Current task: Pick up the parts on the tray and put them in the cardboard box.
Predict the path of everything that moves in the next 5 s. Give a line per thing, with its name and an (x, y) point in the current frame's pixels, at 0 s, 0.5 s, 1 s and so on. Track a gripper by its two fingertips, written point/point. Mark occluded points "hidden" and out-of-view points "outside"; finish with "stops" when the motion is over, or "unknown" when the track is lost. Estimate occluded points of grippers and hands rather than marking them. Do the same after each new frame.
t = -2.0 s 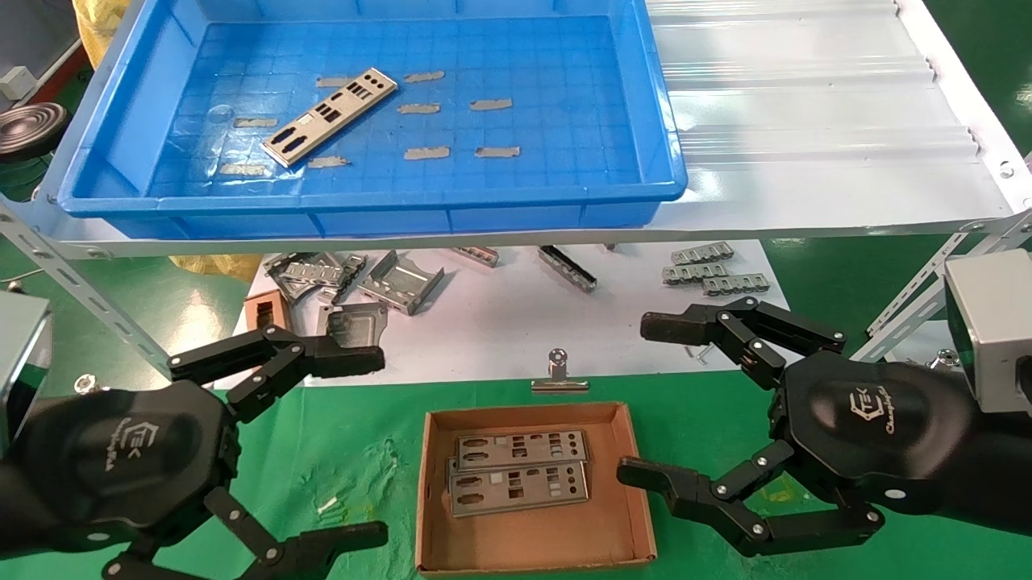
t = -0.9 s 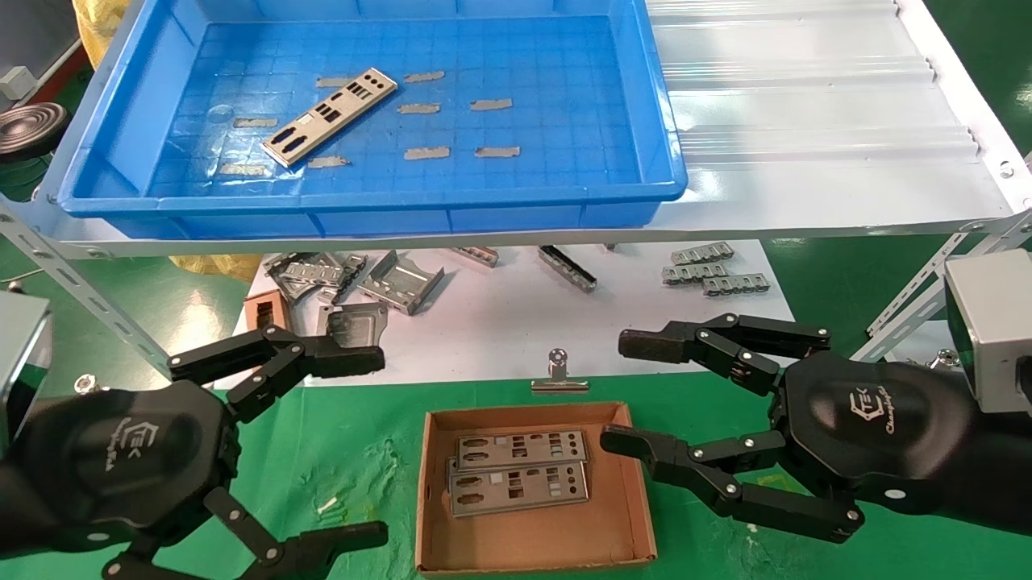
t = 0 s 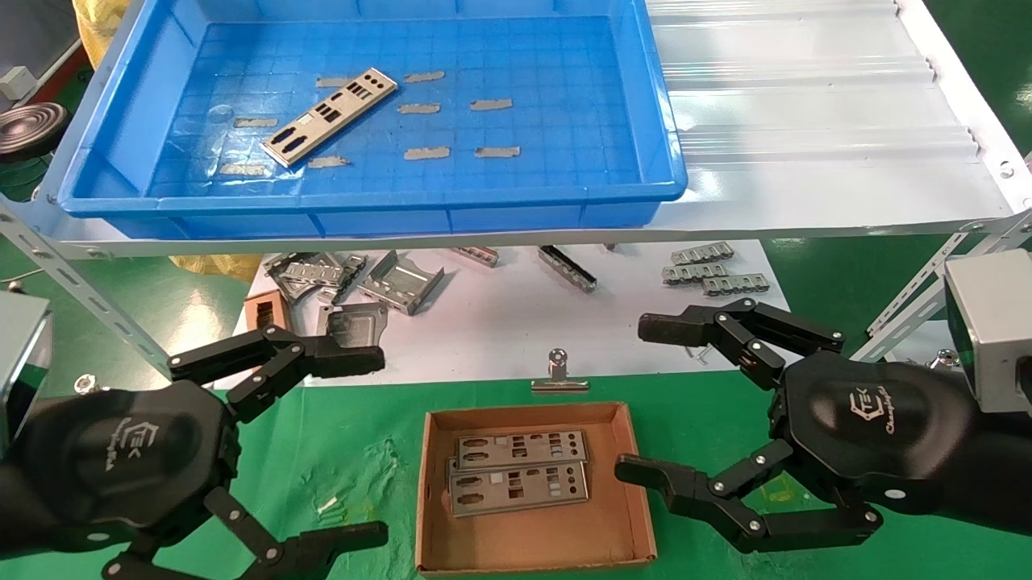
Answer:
left gripper: (382, 359)/(385, 533) (382, 359)/(385, 533) (382, 359)/(385, 533) (382, 359)/(385, 533) (377, 318)/(388, 476) (365, 215)/(393, 333) (353, 112)/(398, 190) (339, 50)/(397, 104) (323, 52)/(386, 100) (309, 56)/(376, 93) (310, 59)/(378, 94)
right gripper: (640, 327)/(616, 467) (642, 325)/(619, 470) (630, 334)/(609, 453) (617, 351)/(601, 428) (608, 369)/(599, 404) (606, 373)/(601, 398) (605, 378)/(602, 393) (605, 379)/(602, 391) (609, 368)/(602, 406) (622, 345)/(603, 437) (636, 330)/(612, 461)

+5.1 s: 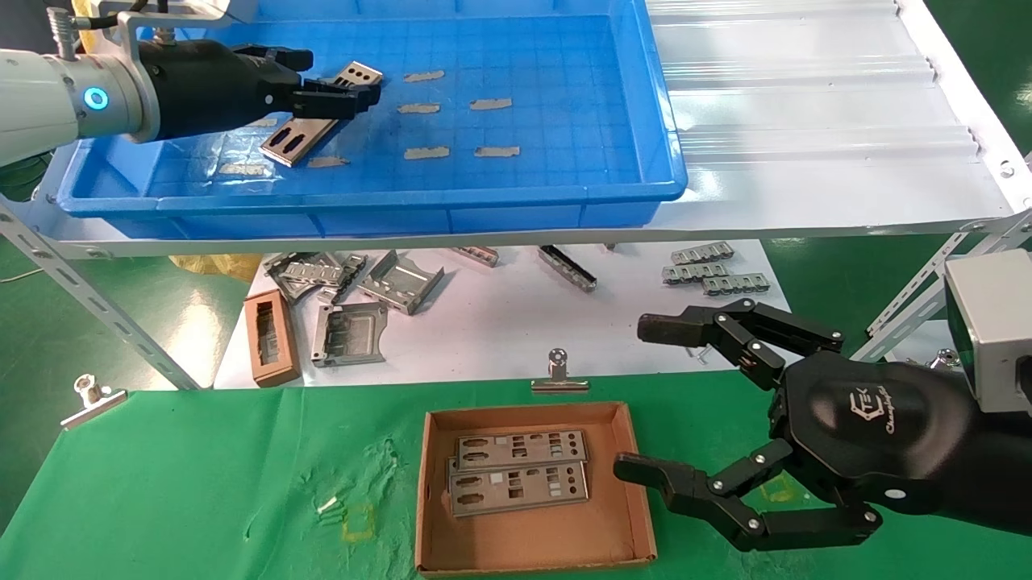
metal I/O shield plate: (321, 113) (321, 113) (319, 113) (317, 101) (315, 89) (313, 77) (316, 85) stops
metal I/O shield plate: (322, 116) (322, 116) (321, 116) (319, 104) (317, 92) (314, 81) (318, 87) stops
left gripper: (311, 60)/(379, 95) (318, 71)/(377, 105) (332, 72)/(368, 95) (331, 60)/(366, 81) (330, 47)/(364, 67) (329, 34)/(363, 53) (322, 36)/(364, 56) (314, 39)/(366, 58) (308, 39)/(363, 61) (319, 48)/(358, 66) (332, 52)/(350, 62)

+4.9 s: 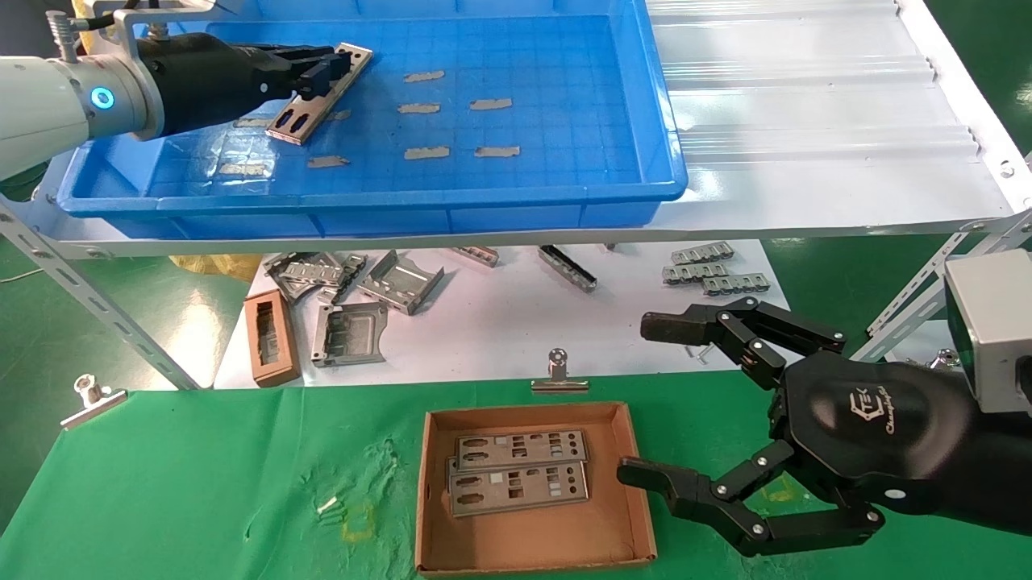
metal I/O shield plate: (319, 92) (319, 92) (319, 92) (319, 92) (318, 79) (313, 33) (374, 95) (442, 330) (493, 476) (517, 472) (520, 469)
left gripper: (332, 55)/(350, 64) (332, 40)/(350, 53) (323, 49)/(360, 69) (320, 54)/(358, 75) (322, 41)/(355, 58) (321, 8)/(354, 12) (397, 49)/(420, 75) (489, 281)/(492, 346) (535, 450)/(531, 505) (555, 448)/(552, 494) (554, 416)/(557, 478)

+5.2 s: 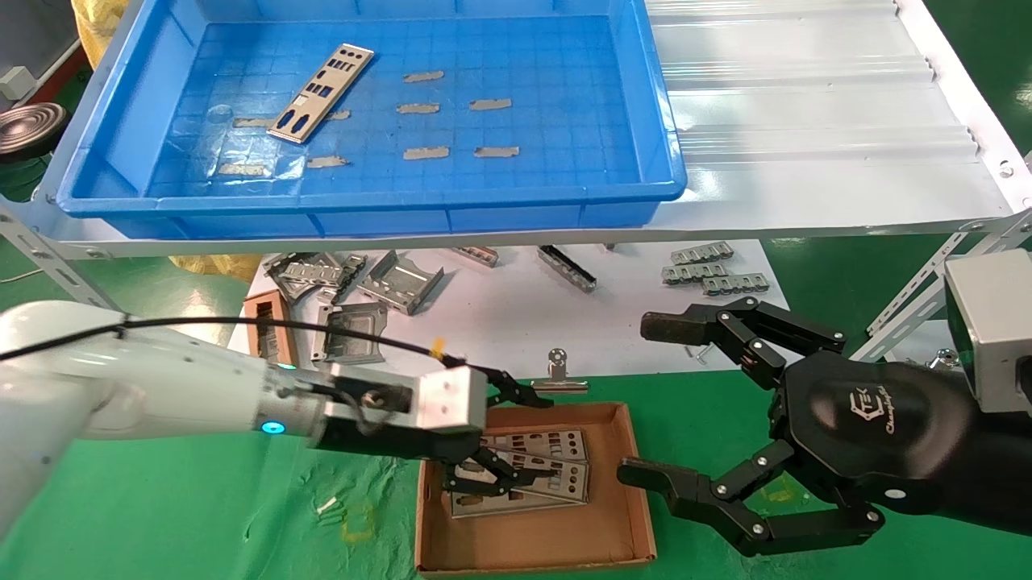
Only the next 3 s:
left gripper: (552, 403)/(558, 474) (532, 382)/(540, 477) (511, 367)/(527, 467) (480, 342)/(500, 449) (437, 333)/(454, 459) (406, 341)/(417, 489) (383, 359)/(387, 533)

